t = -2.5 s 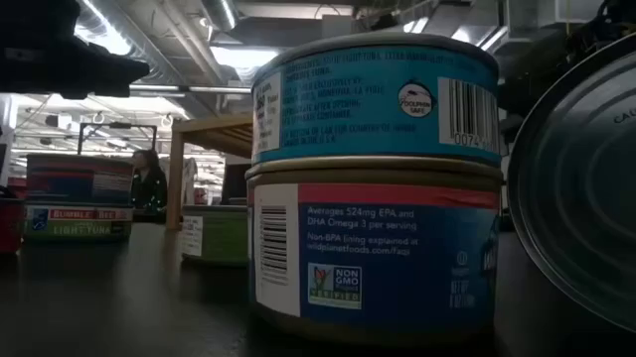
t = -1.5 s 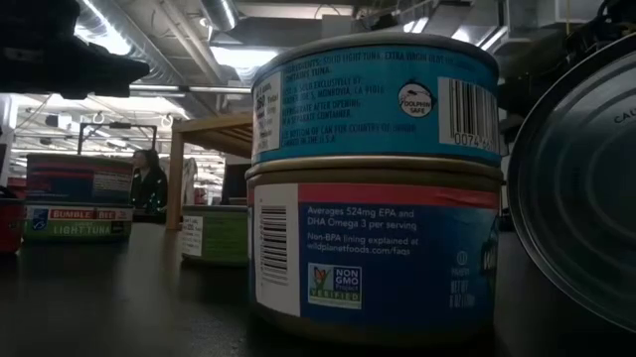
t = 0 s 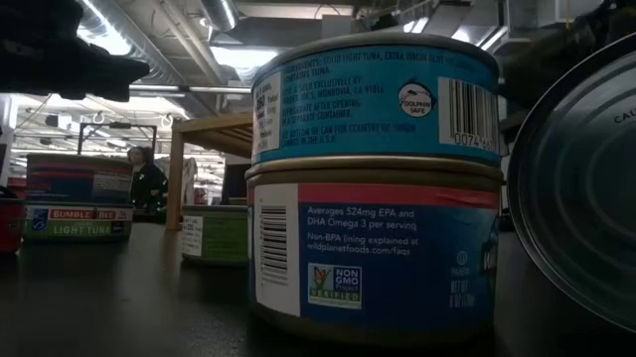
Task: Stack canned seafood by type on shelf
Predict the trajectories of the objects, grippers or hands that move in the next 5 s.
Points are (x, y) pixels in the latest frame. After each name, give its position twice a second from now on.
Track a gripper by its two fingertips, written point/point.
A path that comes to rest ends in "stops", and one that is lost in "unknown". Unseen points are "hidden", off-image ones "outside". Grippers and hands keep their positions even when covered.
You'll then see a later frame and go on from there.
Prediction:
left gripper: (125, 99)/(149, 68) (123, 107)/(149, 68) (121, 116)/(149, 68) stops
right gripper: (492, 99)/(502, 124) (492, 98)/(502, 122) (492, 98)/(502, 120) (496, 106)/(505, 102) (501, 128)/(503, 100) (505, 141)/(501, 105) (507, 143)/(501, 116) (507, 145)/(500, 125) (507, 147)/(499, 126) (507, 148)/(499, 127) (500, 129)/(494, 98)

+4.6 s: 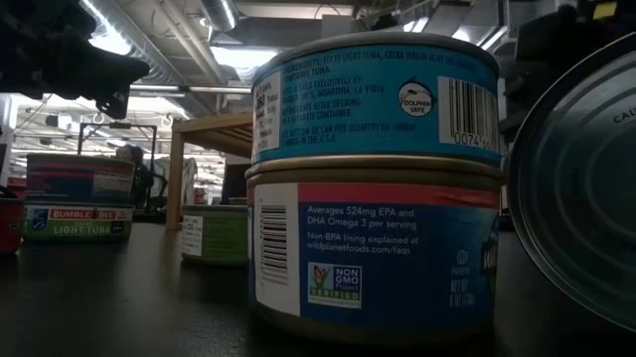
right gripper: (507, 149)/(499, 127) (499, 124)/(493, 91) (449, 52)/(477, 54) (432, 64)/(467, 64) (432, 67)/(467, 67) (434, 69)/(469, 69) (447, 71)/(482, 69) (468, 79)/(503, 74) (474, 75)/(509, 70) (473, 63)/(506, 63) (473, 51)/(504, 52)

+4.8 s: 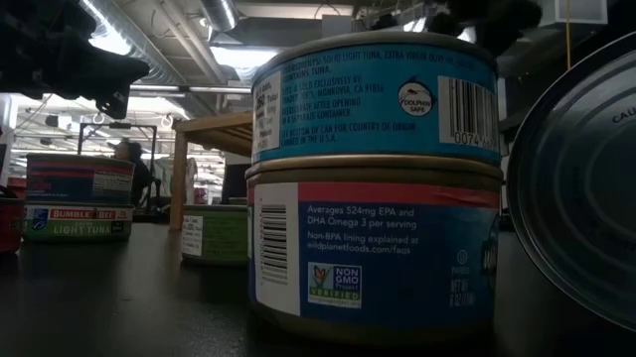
silver-ended can: (624, 184) (624, 184) (624, 184) (624, 184) (624, 184) (624, 184) (624, 184) (624, 184) (622, 185) (611, 186) (601, 107)
left gripper: (120, 119)/(149, 68) (120, 119)/(149, 68) (120, 119)/(149, 68) (113, 132)/(149, 68) stops
right gripper: (467, 52)/(495, 56) (482, 50)/(517, 47) outside outside outside outside outside (552, 20)/(626, 35) (555, 32)/(629, 48) (558, 42)/(631, 64) outside

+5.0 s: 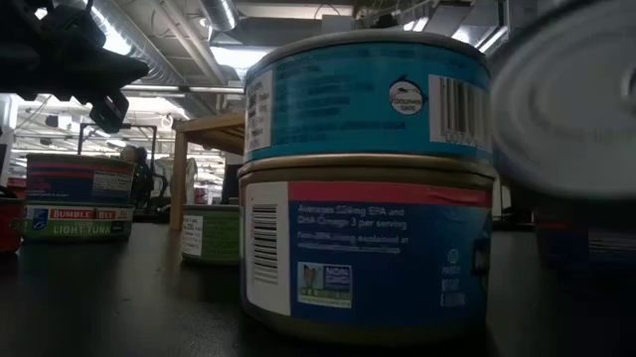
light blue tuna can: (368, 100) (335, 95) stops
dark blue can with red stripe: (366, 250) (333, 248) stops
right gripper: outside outside outside (388, 42)/(422, 42) (391, 49)/(425, 49) (398, 56)/(430, 55) (402, 58)/(432, 55) stops

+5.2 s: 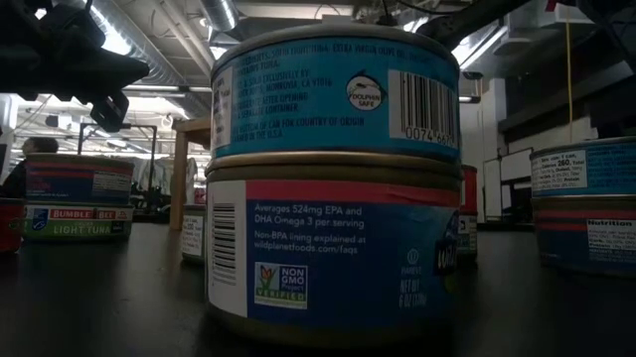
left gripper: (113, 132)/(149, 68) (113, 132)/(149, 68) (113, 132)/(149, 68) (113, 132)/(149, 68) (115, 128)/(149, 64) (119, 120)/(147, 54) (122, 101)/(149, 60) (103, 101)/(133, 79) (70, 114)/(104, 105) (36, 128)/(76, 130) (37, 145)/(73, 147)
right gripper: (405, 58)/(435, 55) (397, 55)/(427, 52) (392, 50)/(421, 47) (383, 45)/(412, 43) (374, 39)/(404, 39) (365, 31)/(394, 31) outside outside outside (204, 46)/(221, 50) (195, 68)/(214, 74)

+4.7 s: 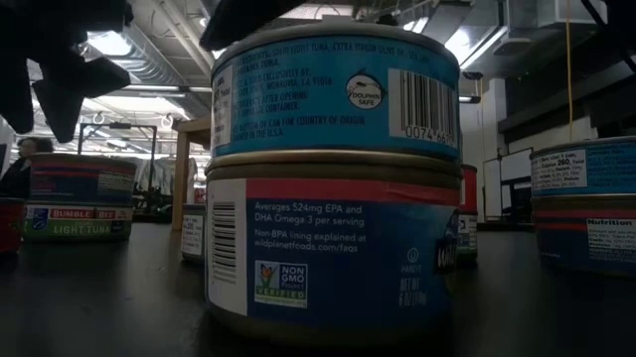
dark blue can with red stripe: (82, 179) (96, 181) (105, 182) (110, 183) (115, 184) (118, 181) (120, 175) (121, 169) (121, 168) stops
green Bumble Bee tuna can: (78, 222) (91, 222) (101, 222) (106, 222) stops
left gripper: (23, 133)/(65, 141) (47, 153)/(79, 152) (65, 164)/(89, 160) (75, 164)/(93, 162) (84, 164)/(97, 165) (92, 158)/(103, 159) (100, 148)/(109, 147) (107, 138)/(116, 135) (108, 138)/(117, 134) (109, 138)/(118, 134) (116, 134)/(126, 130)
right gripper: (204, 46)/(221, 50) (189, 82)/(210, 90) (177, 111)/(198, 115) (169, 127)/(184, 117) (162, 144)/(171, 118) (156, 153)/(159, 120) (150, 157)/(149, 121) (145, 161)/(139, 122) (147, 169)/(140, 128) (149, 177)/(141, 134) (134, 179)/(147, 137)

